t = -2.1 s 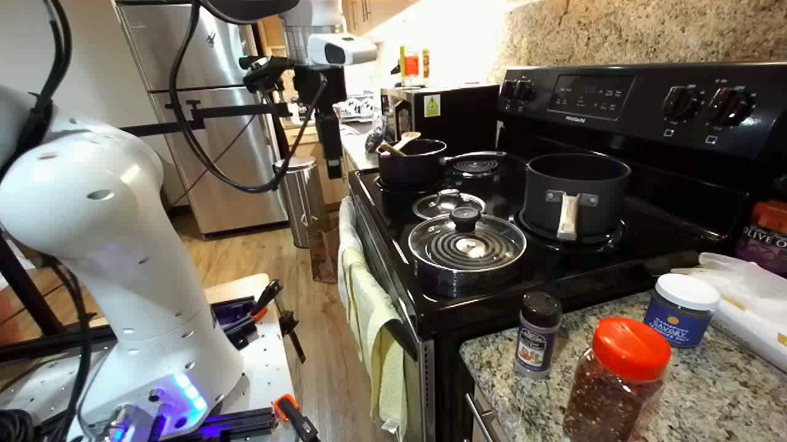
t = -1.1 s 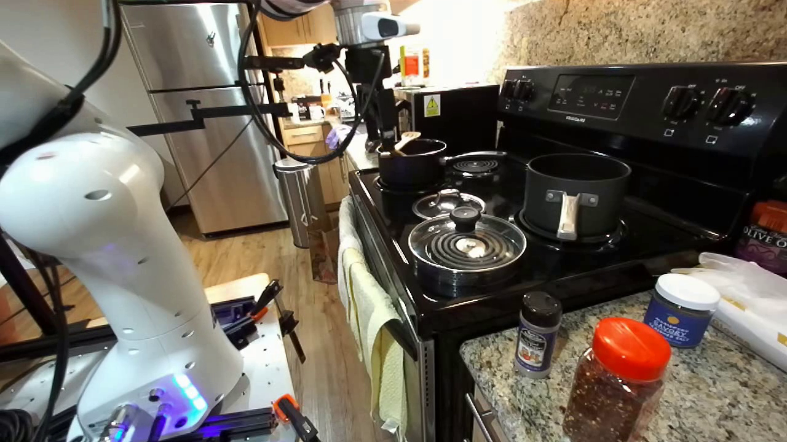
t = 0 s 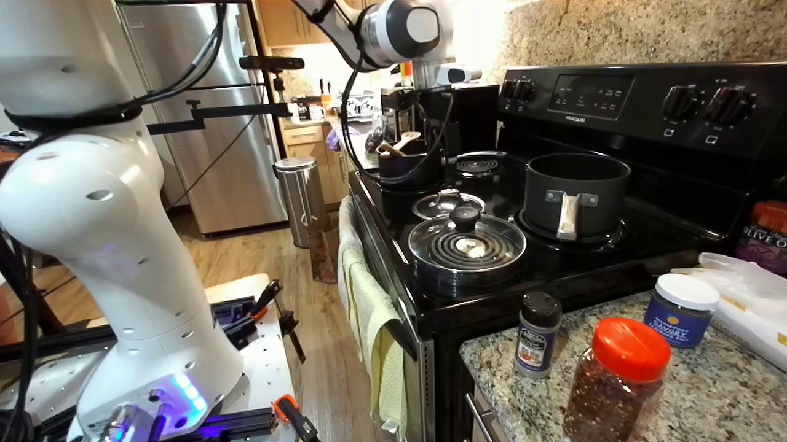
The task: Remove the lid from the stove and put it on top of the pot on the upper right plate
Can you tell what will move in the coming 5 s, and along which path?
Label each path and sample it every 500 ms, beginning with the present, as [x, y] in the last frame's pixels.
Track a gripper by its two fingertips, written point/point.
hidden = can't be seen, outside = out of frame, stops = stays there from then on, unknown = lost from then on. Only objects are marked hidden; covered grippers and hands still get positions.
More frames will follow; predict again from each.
glass lid with metal handle: [449, 204] [449, 204] [449, 204] [449, 204] [447, 199] [438, 183] [428, 166] [439, 142] [466, 113] [499, 84] [496, 95]
gripper: [451, 174]/[438, 166] [452, 192]/[439, 183] [458, 198]/[445, 187] [458, 202]/[451, 196] [457, 201]/[454, 198] [452, 185]/[448, 183] [435, 159]/[432, 158] [444, 137]/[440, 136] [473, 100]/[469, 100] [506, 73]/[501, 74] [502, 84]/[498, 84]

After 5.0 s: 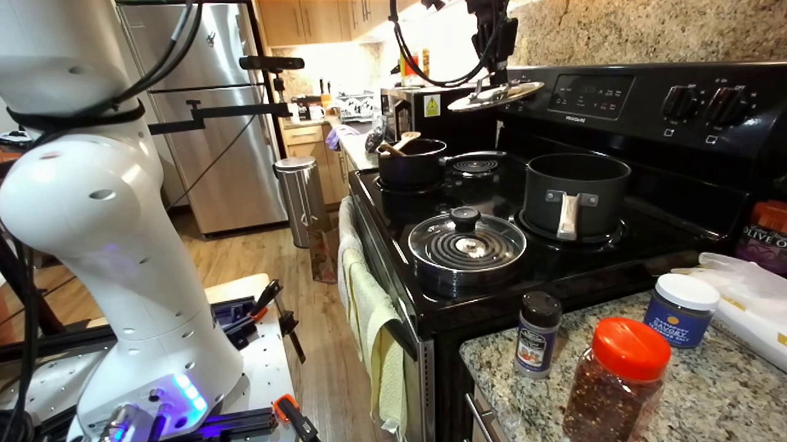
glass lid with metal handle: [496, 95] [506, 117] [539, 122] [560, 126] [567, 126] [574, 133] [582, 144] [575, 150] [559, 148] [560, 133] [560, 132]
gripper: [502, 84]/[498, 84] [514, 106]/[509, 106] [545, 111]/[541, 111] [568, 117]/[562, 116] [573, 116]/[568, 115] [578, 122]/[573, 121] [597, 137]/[593, 136] [580, 141]/[576, 139] [569, 140]/[566, 138] [569, 124]/[566, 122] [570, 123]/[567, 122]

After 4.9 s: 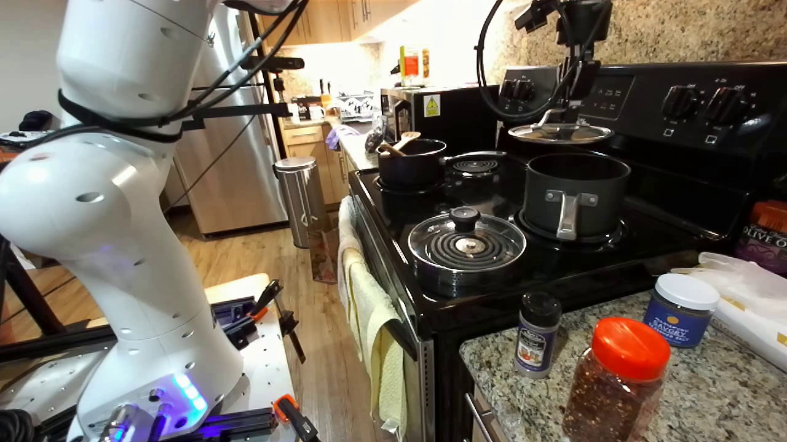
glass lid with metal handle: [561, 131] [558, 136] [555, 148] [564, 155] [570, 160] [573, 162] stops
gripper: [570, 122]/[567, 121] [569, 127]/[566, 126] [565, 141]/[562, 139] [574, 145]/[570, 143] [586, 157]/[582, 154] [584, 156]/[581, 153] [585, 156]/[581, 154] [587, 156]/[583, 154] [589, 158]/[584, 155] [594, 159]/[580, 152] [594, 140]/[574, 132]

